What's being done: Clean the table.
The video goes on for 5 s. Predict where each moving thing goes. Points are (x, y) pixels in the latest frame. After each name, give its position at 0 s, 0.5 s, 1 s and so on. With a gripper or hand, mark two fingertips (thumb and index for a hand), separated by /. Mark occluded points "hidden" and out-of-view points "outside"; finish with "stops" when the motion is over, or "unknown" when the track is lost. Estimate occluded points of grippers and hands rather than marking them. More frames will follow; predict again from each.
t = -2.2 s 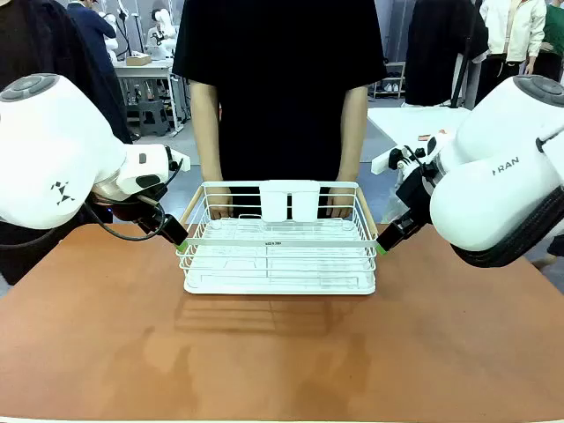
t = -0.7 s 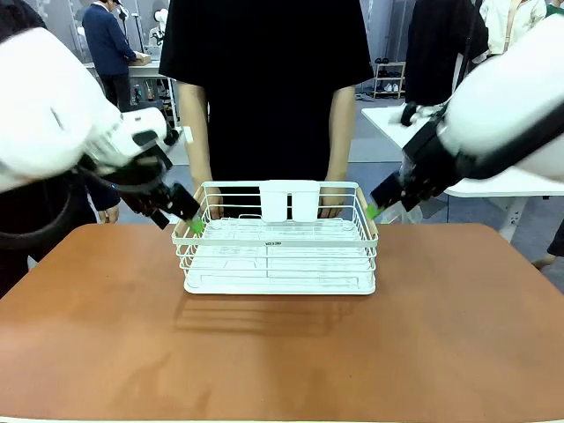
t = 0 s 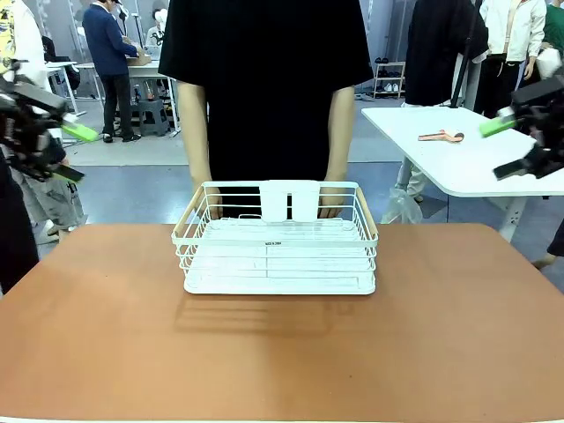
pink-handled lint roller: (443, 135) (443, 135) (443, 135) (443, 135) (443, 135) (443, 135) (443, 135) (443, 135) (451, 122) (429, 105) (307, 105)
hand on the left: (222, 211)/(219, 222) (223, 211)/(219, 222) (223, 211)/(219, 222) (220, 212)/(217, 223) (220, 212)/(216, 223) (241, 214)/(236, 225) (286, 208)/(280, 219) (336, 196)/(331, 205) (295, 189)/(287, 201) (296, 178)/(292, 190) (264, 132)/(270, 145)
hand on the right: (319, 211)/(323, 220) (320, 211)/(323, 220) (320, 211)/(323, 220) (318, 211)/(321, 220) (315, 204)/(319, 213) (330, 182)/(335, 190) (370, 158)/(379, 163) (419, 137)/(433, 139) (443, 124)/(441, 130) (422, 108)/(426, 114) (317, 108)/(323, 115)
robot's left gripper: (100, 146)/(88, 181) (13, 132)/(18, 179) outside stops
robot's right gripper: (492, 176)/(478, 137) outside outside outside stops

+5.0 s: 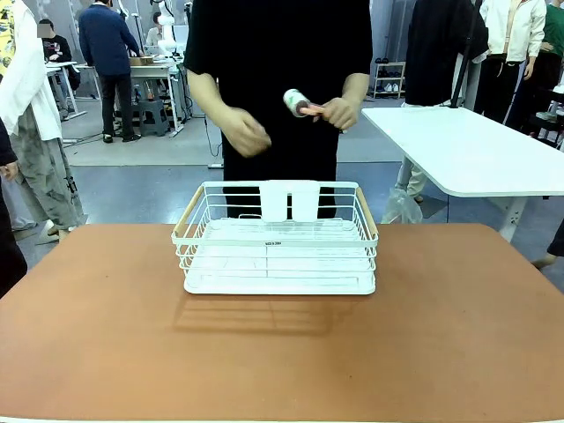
pink-handled lint roller: (307, 105) (266, 110) (259, 108) (256, 117) (205, 124) (97, 134) (95, 132) (93, 130) (85, 136) (76, 144) (67, 152)
hand on the left: (264, 132)/(270, 145) (264, 82)/(265, 101) (263, 98)/(263, 111) (255, 107)/(257, 120) (197, 105)/(194, 122) (91, 124)/(68, 121) (89, 122)/(69, 121) (87, 119)/(70, 122) (79, 125)/(63, 127) (69, 133)/(53, 134) (60, 141)/(44, 141)
hand on the right: (317, 108)/(323, 115) (281, 110)/(281, 126) (269, 99)/(271, 116) (276, 99)/(269, 115) (298, 126)/(298, 138) (370, 197)/(375, 202) (375, 203)/(378, 210) (379, 209)/(381, 217) (375, 208)/(377, 217) (368, 207)/(371, 216) (361, 205)/(365, 214)
robot's left gripper: outside outside outside outside outside outside outside outside (15, 68)/outside (32, 88)/(13, 136) (39, 99)/(20, 146)

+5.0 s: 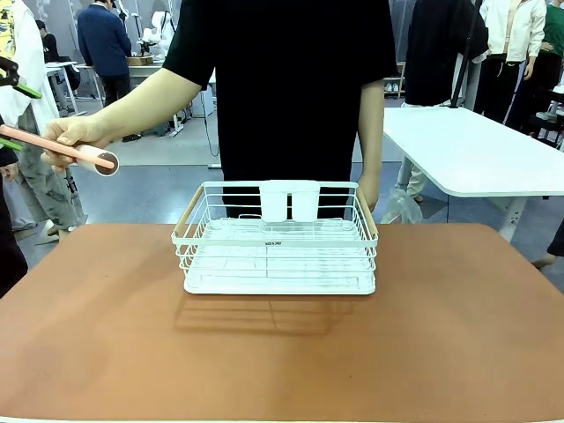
white wire dish rack: (276, 238) (276, 238) (276, 238) (276, 238) (276, 238) (276, 238) (276, 238) (276, 237) (276, 231) (277, 225) (287, 194)
pink-handled lint roller: (67, 152) (67, 153) (73, 153) (77, 145) stops
hand on the left: (60, 141)/(44, 141) (58, 143)/(41, 143) (62, 144)/(46, 143) (65, 137)/(48, 141) (80, 162)/(70, 173) (186, 207)/(181, 213) (198, 210)/(193, 217) (185, 209)/(181, 214) (196, 207)/(185, 215) (207, 205)/(190, 216) (212, 181)/(195, 196)
hand on the right: (361, 205)/(365, 214) (360, 204)/(363, 213) (358, 201)/(361, 211) (356, 201)/(360, 211) (352, 204)/(351, 215) (344, 209)/(344, 219) (349, 210)/(351, 219) (383, 208)/(382, 215) (373, 205)/(378, 215) (364, 203)/(375, 214) (363, 179)/(378, 194)
robot's left gripper: (39, 99)/(20, 146) (40, 107)/(25, 149) (44, 118)/(35, 143) (45, 126)/(41, 137) stops

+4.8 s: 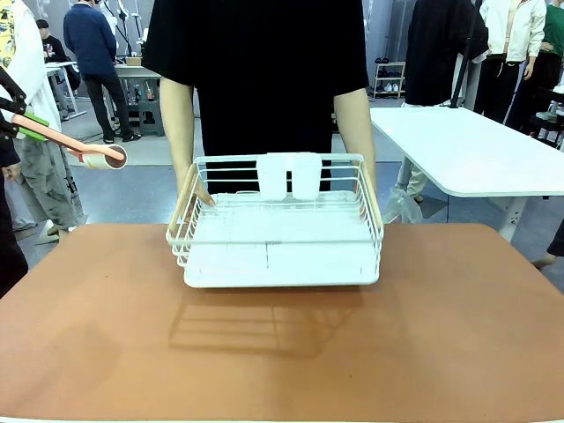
white wire dish rack: (277, 221) (297, 161) (299, 136) (299, 137) (271, 128) (257, 122) (263, 121) stops
pink-handled lint roller: (77, 145) (77, 146) (81, 159) (88, 192) (101, 207) (115, 218) (129, 224) (143, 229) (157, 234) (170, 238) (173, 248)
hand on the left: (213, 204)/(193, 216) (215, 152)/(200, 169) (229, 130)/(210, 145) (231, 132)/(213, 150) (210, 125)/(196, 141) (200, 120)/(188, 135) (208, 120)/(196, 134) (216, 119)/(203, 134) stops
hand on the right: (358, 201)/(373, 214) (369, 152)/(384, 169) (373, 131)/(389, 147) (369, 132)/(386, 150) (335, 125)/(348, 141) (316, 120)/(327, 135) (321, 118)/(332, 134) stops
robot's left gripper: (47, 127)/(43, 137) (47, 127)/(43, 137) (51, 135)/(46, 145) (67, 168)/(59, 175) (89, 191)/(83, 197) (90, 191)/(84, 198) (90, 191)/(84, 198) (116, 208)/(110, 213) (146, 213)/(141, 219) (151, 218)/(147, 224) (154, 229)/(150, 235)

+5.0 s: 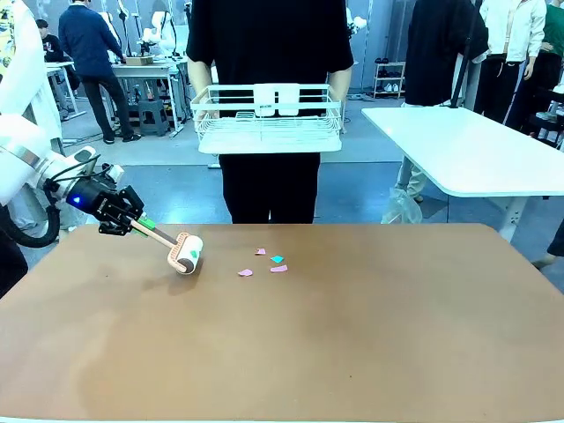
pink-handled lint roller: (173, 248) (173, 248) (184, 252) (210, 254) (231, 256) (249, 256) (268, 256) (276, 244) (277, 223) (230, 217) (192, 226)
robot's left gripper: (154, 229)/(150, 235) (153, 228)/(149, 234) (162, 234)/(158, 240) (189, 235)/(185, 241) (214, 237)/(210, 242) (234, 237)/(229, 243) (252, 236)/(247, 242) (270, 235)/(265, 240) (265, 209)/(261, 215) (214, 196)/(210, 202) (166, 208)/(162, 214)

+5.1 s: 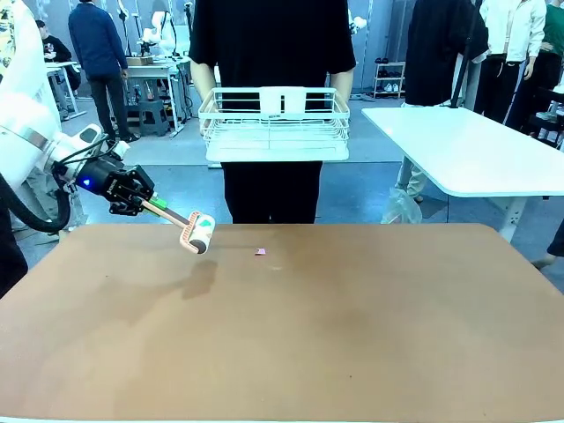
pink-handled lint roller: (185, 228) (195, 225) (196, 234) (215, 238) (230, 237) (244, 234) (258, 231) (235, 223) (204, 214) (136, 204) (106, 198)
small pink paper scrap: (261, 252) (261, 252) (261, 252) (261, 252) (264, 245) (267, 236) (271, 227) (247, 216) (217, 205) (153, 195) (120, 189)
teal paper scrap: hidden hidden hidden (242, 233) (250, 229) (260, 225) (270, 221) (250, 213) (222, 204) (157, 196) (125, 191)
rounded pink paper scrap: hidden hidden hidden (235, 242) (245, 240) (256, 237) (268, 233) (245, 225) (213, 215) (146, 207) (114, 203)
pink paper strip: hidden hidden hidden (240, 239) (248, 236) (259, 234) (269, 231) (247, 222) (216, 213) (149, 207) (117, 203)
robot's left gripper: (166, 208)/(162, 214) (178, 206)/(174, 211) (180, 214)/(176, 220) (196, 220)/(192, 226) (222, 222)/(217, 227) (245, 223)/(240, 228) (246, 217)/(241, 223) (236, 196)/(232, 203) (196, 191)/(190, 197) (115, 178)/(107, 181) (91, 173)/(82, 175)

